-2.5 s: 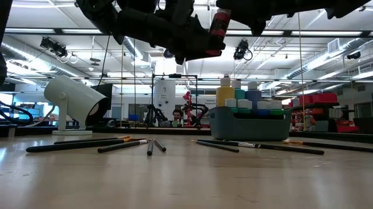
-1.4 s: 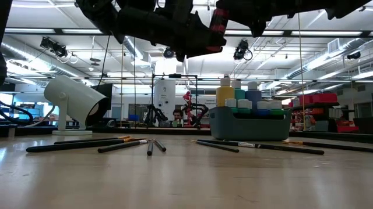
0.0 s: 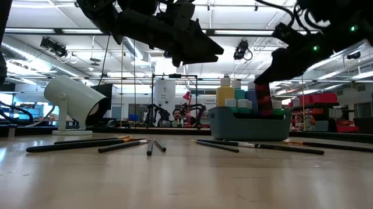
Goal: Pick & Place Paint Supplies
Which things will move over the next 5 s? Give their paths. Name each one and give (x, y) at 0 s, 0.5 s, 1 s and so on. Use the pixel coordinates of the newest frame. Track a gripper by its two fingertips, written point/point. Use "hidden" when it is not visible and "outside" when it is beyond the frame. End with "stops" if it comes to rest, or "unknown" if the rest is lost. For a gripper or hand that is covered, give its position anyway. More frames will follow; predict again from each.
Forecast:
red paint bottle: (263, 96) (263, 106) (262, 116) (259, 120) stops
robot's right gripper: (255, 82)/(258, 81) (257, 90)/(260, 90) (256, 105)/(260, 104) (251, 95)/(256, 94) (251, 37)/(248, 45) (256, 4)/(248, 15) (262, 69)/(258, 75) (281, 120)/(278, 120) (297, 131)/(295, 131) (297, 139)/(297, 140) (296, 143)/(295, 143)

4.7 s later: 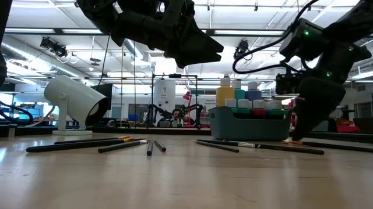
red paint bottle: (259, 120) (259, 120) (251, 120) stops
black paintbrush with gold tip: (331, 146) (329, 145) (326, 144) (323, 115) (324, 50) hidden hidden hidden hidden hidden hidden
robot's right gripper: (295, 140)/(295, 141) (299, 145)/(298, 145) (290, 141)/(290, 141) (288, 116)/(288, 116) (283, 32)/(283, 32) outside outside outside outside outside outside

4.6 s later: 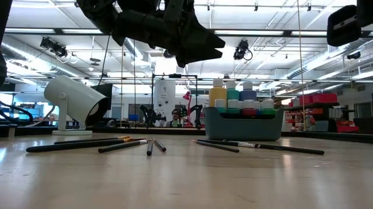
slim black paintbrush with gold tip: (92, 140) (92, 140) (92, 140) (92, 140) (92, 140) (94, 139) (107, 118) (136, 68) (165, 19) stops
robot's left gripper: (222, 54)/(224, 45) (222, 54)/(224, 44) (213, 71)/(216, 64) (147, 107)/(156, 108) (120, 133)/(131, 134) (123, 139)/(133, 139) (133, 136)/(134, 136) (189, 31)/(189, 31) outside outside outside
robot's right gripper: outside outside outside/(270, 2) (262, 13)/(256, 24) (262, 12)/(256, 23) (262, 12)/(256, 22) (262, 12)/(256, 22) (245, 16)/(244, 25) outside/(210, 0) outside outside

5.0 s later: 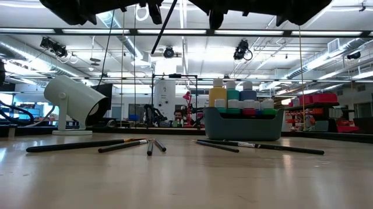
slim black paintbrush with gold tip: (167, 20) (180, 15) hidden hidden hidden hidden hidden hidden hidden hidden hidden
robot's left gripper: outside outside outside outside outside outside (188, 3)/(187, 2) outside outside stops
robot's right gripper: outside outside outside outside outside outside outside outside outside/(242, 1) (213, 64)/(214, 71) (225, 129)/(226, 131)

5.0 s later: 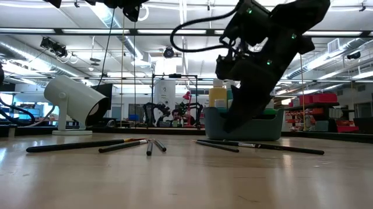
long black paintbrush: (276, 147) (276, 147) (276, 148) (281, 148) (285, 149) (286, 137) (283, 106) (288, 71) (330, 25) hidden hidden
black paintbrush with silver ferrule: (227, 143) (227, 143) (213, 143) (217, 143) (222, 143) (227, 143) (235, 143) (243, 143) (250, 142) (258, 142) (263, 141)
thin fine-tipped black paintbrush: (216, 146) (216, 146) (214, 146) (212, 146) (210, 146) (209, 146) stops
robot's right gripper: (225, 129)/(226, 131) (226, 135)/(228, 136) (225, 142)/(227, 142) (228, 142)/(228, 142) (241, 139)/(243, 141) (243, 144)/(244, 144) (242, 142)/(242, 142) (227, 65)/(227, 65) outside outside outside

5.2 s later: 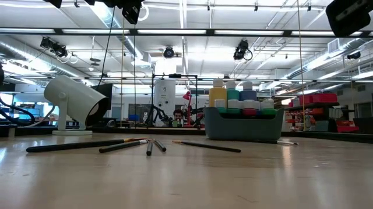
black paintbrush with silver ferrule: (264, 141) (264, 141) (264, 141) (264, 141) (264, 141) (264, 141) (264, 141) (261, 140) (255, 112) (288, 57) (321, 20)
robot's right gripper: outside outside (280, 17)/(278, 23) (266, 63)/(266, 68) (286, 106)/(285, 109) (297, 136)/(294, 136) (296, 147)/(293, 146) (297, 147)/(297, 147) (273, 101)/(273, 100) (294, 30)/(294, 30) outside

